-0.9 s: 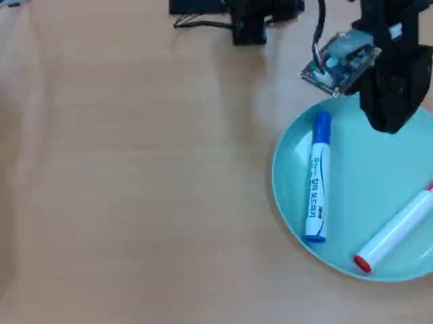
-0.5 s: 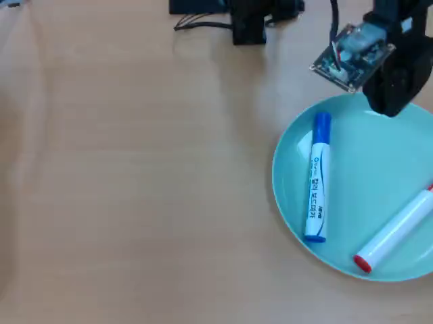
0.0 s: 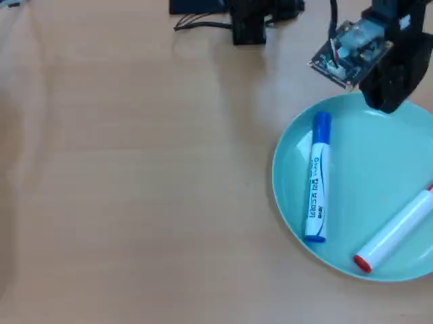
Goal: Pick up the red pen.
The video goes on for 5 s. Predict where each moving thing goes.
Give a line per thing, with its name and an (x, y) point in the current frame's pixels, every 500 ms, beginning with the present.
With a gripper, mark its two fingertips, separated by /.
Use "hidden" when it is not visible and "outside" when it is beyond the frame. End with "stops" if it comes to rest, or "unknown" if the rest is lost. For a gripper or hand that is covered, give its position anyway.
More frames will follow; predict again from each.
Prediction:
white marker pen with red cap: (407, 217) (407, 217) (407, 217) (407, 217) (409, 219) (407, 213) (408, 213) (408, 176) (406, 145) (403, 118) (400, 91)
gripper: (386, 110)/(386, 110) outside/(432, 113) outside outside/(420, 192) outside/(407, 214) (417, 224)/(413, 222) (414, 221)/(410, 220) (412, 185)/(409, 183) (432, 143)/(428, 141) (432, 102)/(429, 100) (428, 101)/(424, 100)

